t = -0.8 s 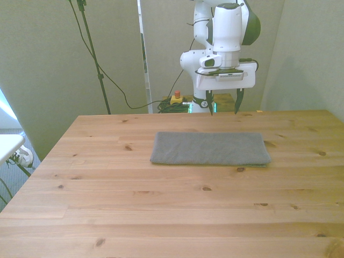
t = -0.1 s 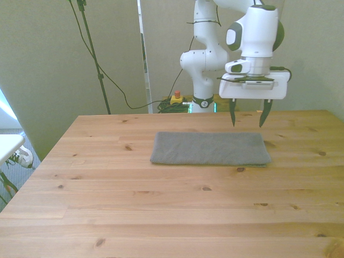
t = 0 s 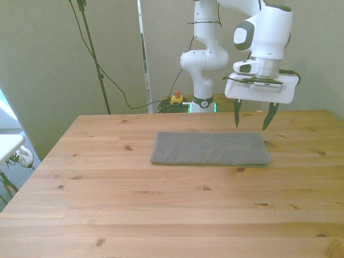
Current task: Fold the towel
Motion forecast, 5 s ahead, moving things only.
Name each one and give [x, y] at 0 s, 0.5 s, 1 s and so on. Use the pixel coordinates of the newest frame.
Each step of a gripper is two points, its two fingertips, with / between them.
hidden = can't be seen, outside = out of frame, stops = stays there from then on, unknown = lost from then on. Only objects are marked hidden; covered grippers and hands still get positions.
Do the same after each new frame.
gray towel: [210, 148] [210, 148] [210, 148] [210, 148] [210, 148] [210, 148] [212, 147] [209, 144] [198, 141] [187, 140] [182, 141]
robot gripper: [237, 128]/[263, 131] [253, 133]/[275, 141] [250, 136]/[271, 146] [247, 140]/[267, 150] [247, 144]/[264, 152] [251, 147]/[262, 151] [253, 139]/[261, 142] [244, 123]/[250, 125] [214, 110]/[219, 111] [183, 111]/[188, 112] [169, 117]/[174, 118]

